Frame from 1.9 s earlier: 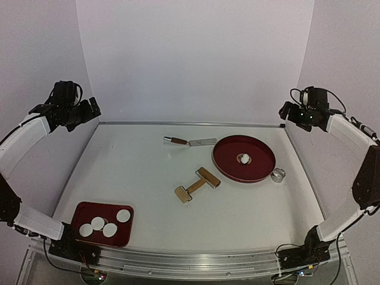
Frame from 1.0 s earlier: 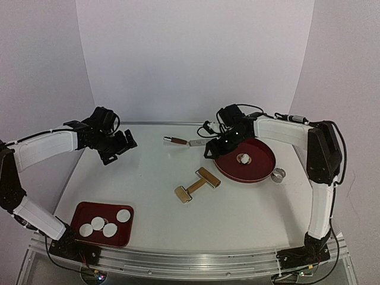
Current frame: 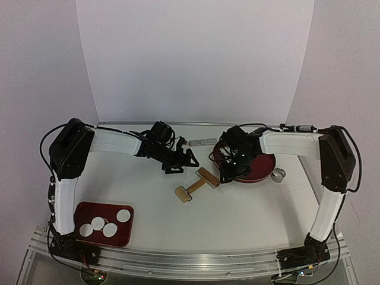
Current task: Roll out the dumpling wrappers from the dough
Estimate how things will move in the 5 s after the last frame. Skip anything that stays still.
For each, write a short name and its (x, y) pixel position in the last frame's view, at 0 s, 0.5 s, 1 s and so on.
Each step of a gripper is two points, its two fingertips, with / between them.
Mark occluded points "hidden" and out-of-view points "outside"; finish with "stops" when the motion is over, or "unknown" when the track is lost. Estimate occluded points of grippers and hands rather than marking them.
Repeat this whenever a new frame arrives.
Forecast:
wooden double-ended roller: (198, 185) (203, 190) (211, 197) (214, 203) (211, 207) (208, 209) (200, 195) (189, 182) (188, 180) (188, 179) (185, 169)
left gripper: (199, 165)/(183, 172) (209, 187)/(193, 193) (218, 198)/(201, 203) (196, 175)/(177, 181) (183, 164)/(163, 171) (181, 165)/(162, 172) (182, 162)/(165, 172) (182, 167)/(168, 179) (185, 172)/(175, 183) (188, 173)/(182, 181) (183, 165)/(179, 171)
right gripper: (221, 182)/(229, 182) (233, 182)/(239, 182) (237, 184)/(244, 184) (222, 195)/(229, 195) (208, 208)/(219, 207) (205, 217)/(217, 215) (200, 205)/(210, 204) (193, 193)/(202, 191) (194, 191)/(201, 188) (193, 188)/(201, 187) (193, 174)/(204, 177)

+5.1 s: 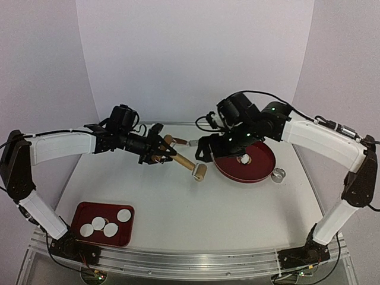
wooden double-ended roller: (178, 158) (176, 130) (176, 126) (177, 121) (202, 121) (243, 125) (266, 128) (268, 130) (265, 132) (260, 139) (242, 163)
round red tray: (244, 159) (244, 159) (244, 159) (244, 159) (244, 159) (244, 159) (244, 159) (243, 158) (239, 158) (229, 164) (214, 187)
white dough lump: (245, 159) (245, 159) (245, 159) (245, 159) (245, 159) (245, 159) (245, 159) (243, 158) (239, 158) (229, 165) (211, 186)
left gripper: (176, 153)/(172, 160) (171, 126)/(169, 134) (171, 123)/(169, 130) (171, 118)/(170, 125) (183, 127)/(180, 135) (204, 145)/(196, 155) (216, 159)/(207, 168) (217, 164)/(211, 171) (211, 163)/(207, 169) (200, 165)/(198, 170) (180, 178)/(177, 182)
right gripper: (197, 157)/(208, 162) (201, 128)/(216, 140) (192, 122)/(201, 134) (189, 117)/(194, 127) (210, 118)/(213, 126) (244, 121)/(247, 127) (263, 125)/(267, 130) (265, 128)/(269, 133) (263, 130)/(267, 134) (259, 135)/(262, 140) (244, 156)/(249, 161)

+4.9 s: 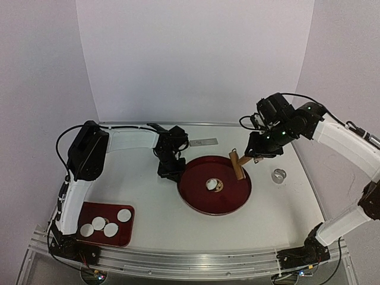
wooden double-ended roller: (245, 160) (224, 179) (219, 183) (216, 186) (216, 185) (208, 179) (204, 183) (204, 184) (205, 185) (207, 185) (209, 186)
round red tray: (214, 185) (208, 199) (207, 200) (206, 200) (202, 199) stops
white dough lump: (212, 184) (205, 197) (203, 199) (201, 199) (198, 198) (195, 198) (194, 198) (195, 197) (197, 197) (199, 197) (201, 197)
left gripper: (182, 176)/(179, 181) (173, 187)/(167, 188) (174, 188)/(167, 190) (175, 189)/(167, 191) (172, 191)/(165, 193) (169, 190)/(163, 192) (170, 186)/(163, 187) (167, 187)/(159, 189) (165, 192)/(159, 194) (166, 192)/(161, 194) (167, 191)/(162, 194)
right gripper: (246, 154)/(251, 159) (229, 170)/(235, 174) (224, 174)/(230, 178) (220, 176)/(226, 181) (218, 175)/(225, 179) (213, 169)/(220, 173) (210, 173)/(217, 178) (211, 175)/(217, 180) (212, 176)/(218, 181) (214, 177)/(219, 181) (217, 178)/(223, 183)

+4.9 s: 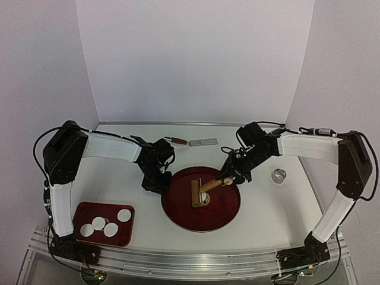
wooden double-ended roller: (209, 186) (213, 186) (217, 185) (221, 183) (222, 187) (220, 186) (218, 186) (218, 188) (219, 191) (220, 193) (221, 193)
round red tray: (201, 199) (201, 199) (205, 199) (208, 198) (212, 201) stops
white dough lump: (201, 197) (203, 197) (206, 197) (209, 197) (211, 199) (214, 201) (216, 202) (216, 203) (217, 204) (218, 205) (220, 205)
left gripper: (167, 191)/(162, 194) (167, 191)/(163, 194) (171, 189)/(167, 192) (175, 188)/(170, 190) (178, 190)/(174, 193) stops
right gripper: (216, 178)/(222, 183) (220, 178)/(226, 182) (221, 175)/(228, 180) (223, 173)/(230, 177) (221, 177)/(229, 180) (218, 176)/(227, 179) (217, 176)/(225, 179) (218, 178)/(226, 182) (219, 181)/(227, 184) stops

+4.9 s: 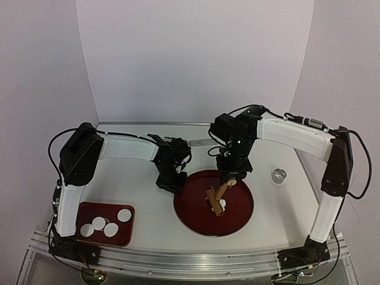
wooden double-ended roller: (221, 193) (225, 190) (226, 192) (225, 193) (224, 194) (220, 195) (216, 193) (226, 170) (234, 180) (238, 187) (238, 187)
left gripper: (180, 191)/(175, 194) (180, 191)/(176, 194) (180, 191)/(176, 194) (180, 191)/(176, 194) (180, 191)/(176, 194) (180, 191)/(176, 194) (180, 191)/(176, 194) (178, 190)/(169, 191) (184, 195)/(172, 198) (186, 199)/(173, 203) (181, 201)/(173, 204)
right gripper: (221, 182)/(229, 185) (225, 181)/(232, 184) (226, 182)/(233, 186) (225, 184)/(233, 187) (224, 184)/(232, 188) (221, 185)/(228, 189) (216, 183)/(224, 187) (228, 161)/(235, 165) (237, 170)/(244, 174) (241, 176)/(249, 180) (242, 177)/(249, 181)

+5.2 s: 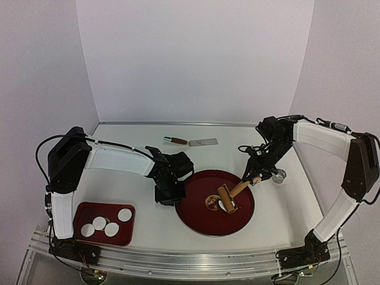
wooden double-ended roller: (239, 189) (239, 191) (236, 192) (235, 193) (235, 192) (234, 192) (230, 190) (225, 187) (224, 155) (236, 161) (242, 168)
round red tray: (214, 203) (216, 203) (216, 203) (216, 203) (216, 203) (215, 203) (213, 200) (209, 196) (198, 191) (204, 200) (204, 201)
white dough lump: (225, 205) (226, 206) (226, 206) (226, 205) (226, 205) (225, 205) (223, 202) (221, 198) (209, 190) (217, 199) (218, 200)
left gripper: (179, 202)/(174, 205) (180, 202)/(176, 205) (180, 202)/(176, 205) (180, 202)/(176, 205) (179, 202)/(176, 205) (179, 201)/(175, 204) (177, 199)/(173, 202) (174, 196)/(170, 199) (165, 194)/(161, 198) (174, 213)/(164, 218) (179, 183)/(164, 184)
right gripper: (243, 179)/(249, 183) (243, 181)/(250, 185) (241, 182)/(248, 186) (240, 183)/(247, 186) (239, 183)/(246, 186) (238, 183)/(246, 186) (234, 181)/(242, 184) (229, 177)/(236, 181) (229, 145)/(236, 149) (239, 151)/(246, 156) (244, 157)/(251, 162)

